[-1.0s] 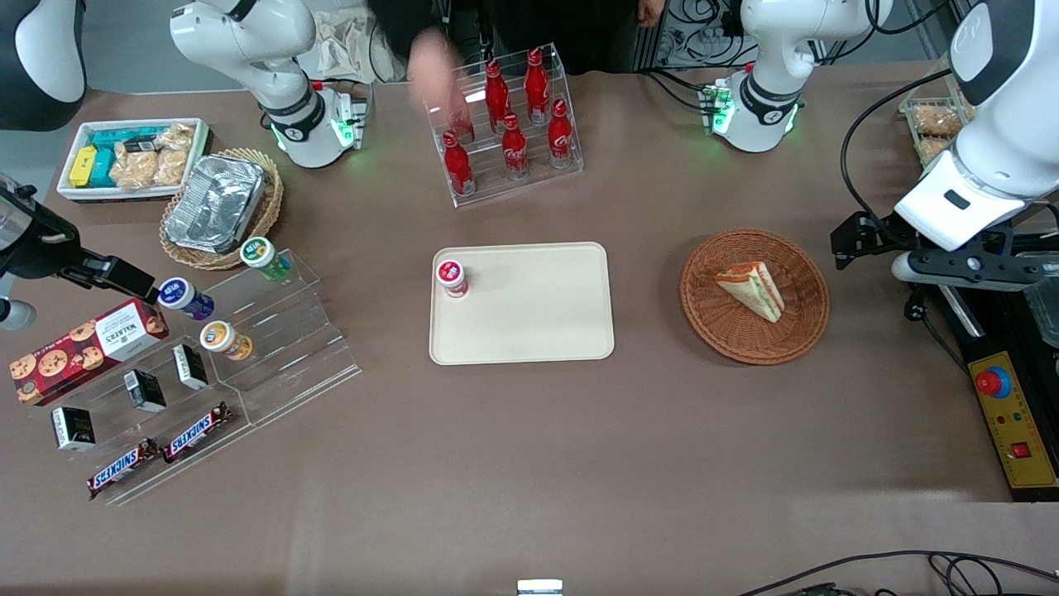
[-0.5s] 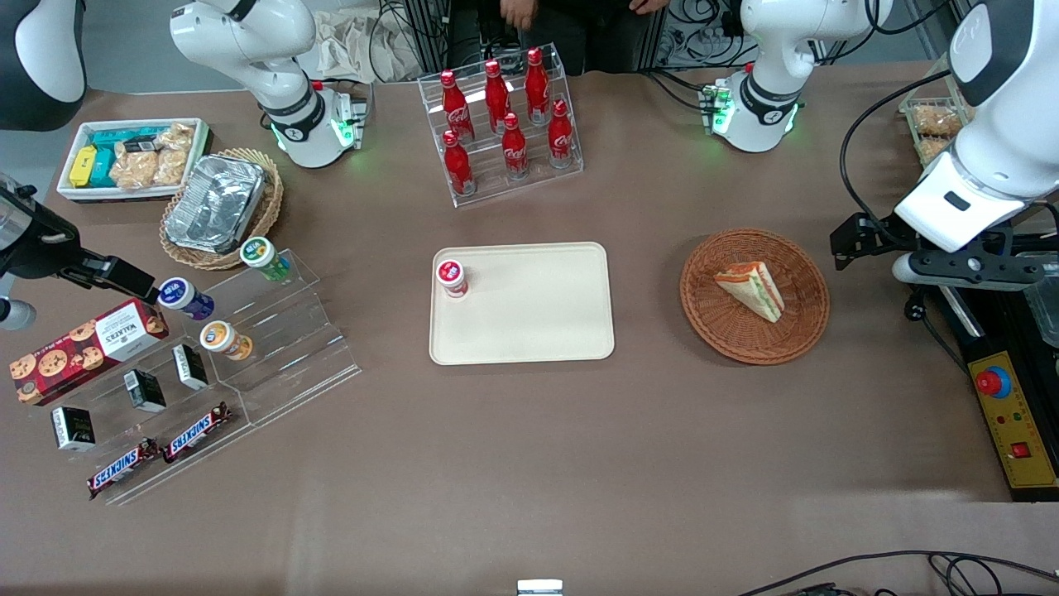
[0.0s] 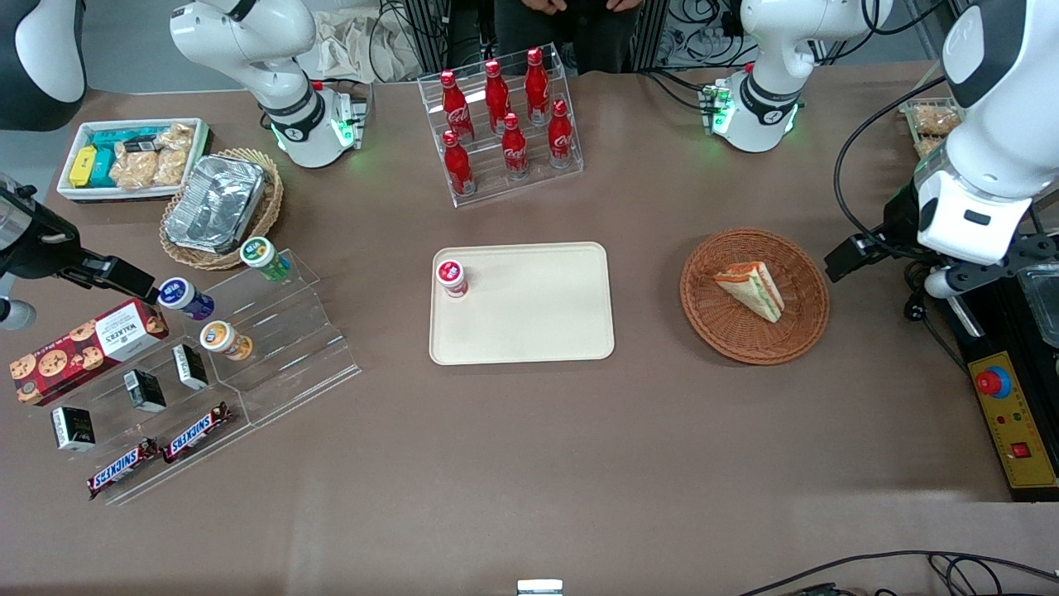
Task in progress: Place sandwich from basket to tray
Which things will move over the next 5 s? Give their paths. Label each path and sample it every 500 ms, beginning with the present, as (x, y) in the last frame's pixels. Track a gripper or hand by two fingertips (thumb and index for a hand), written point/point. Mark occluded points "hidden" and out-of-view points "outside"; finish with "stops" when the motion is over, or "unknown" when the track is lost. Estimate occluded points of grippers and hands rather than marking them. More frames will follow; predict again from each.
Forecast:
triangular sandwich: (751, 291) (751, 291) (751, 291) (751, 291) (751, 291) (751, 291) (751, 291) (765, 288) (785, 280) (731, 270) (674, 280)
hand on the left: (561, 2)/(553, 13) (516, 2)/(507, 12) (474, 2)/(464, 10) (551, 3)/(543, 14) (575, 2)/(565, 11) (510, 2)/(503, 13) (447, 28)/(445, 43) (487, 35)/(484, 51) (501, 30)/(498, 48) (508, 33)/(505, 51) (511, 29)/(507, 47)
hand on the right: (607, 2)/(616, 12) (564, 3)/(573, 13) (525, 5)/(533, 15) (604, 5)/(611, 15) (628, 9)/(635, 19) outside outside outside outside outside outside
gripper: (833, 278)/(888, 257) (811, 285)/(843, 241) (780, 290)/(806, 247) (759, 284)/(780, 248) (749, 286)/(770, 253) (744, 296)/(764, 265) (748, 292)/(755, 280) (761, 285)/(767, 278) (777, 270)/(786, 265) (721, 246)/(732, 244) (651, 236)/(662, 235)

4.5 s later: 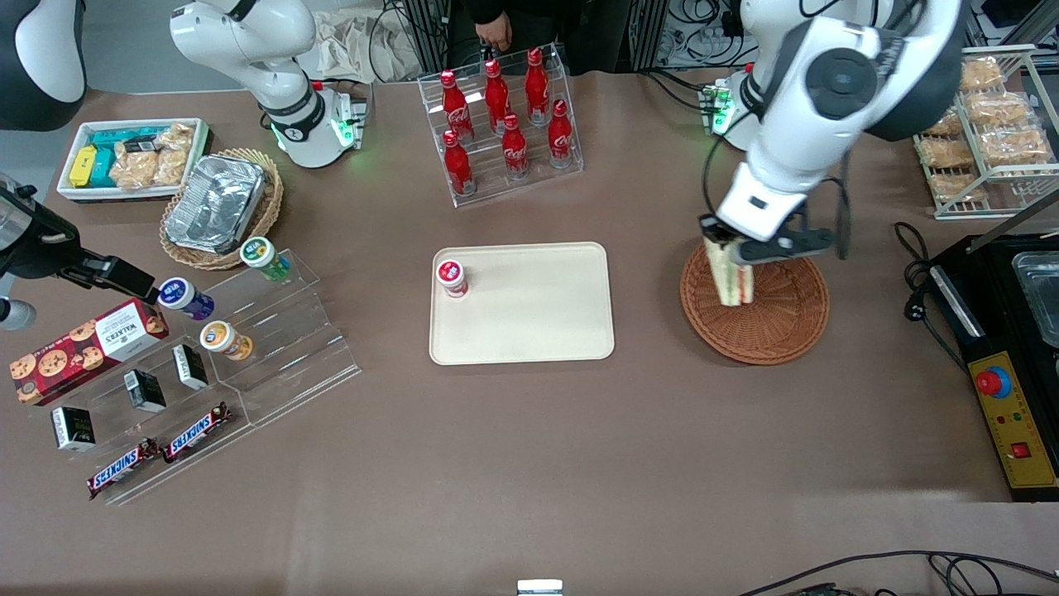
triangular sandwich: (730, 270) (673, 280) (617, 290) (589, 299) (580, 301) stops
hand on the left: (508, 33)/(505, 51) (511, 29)/(507, 47) (514, 24)/(509, 42) (521, 25)/(515, 44) (528, 31)/(522, 50) (530, 35)/(523, 53) (528, 35)/(521, 53) (526, 35)/(519, 53) (524, 33)/(517, 51) (523, 27)/(516, 45) (528, 25)/(521, 43)
gripper: (720, 246)/(731, 244) (650, 236)/(661, 235) (599, 265)/(609, 265) (583, 288)/(592, 288) (575, 288)/(584, 288) (569, 289)/(594, 291) (565, 292)/(610, 295) (647, 280)/(701, 277) (728, 277)/(786, 279) (814, 279)/(869, 283) (830, 264)/(892, 269)

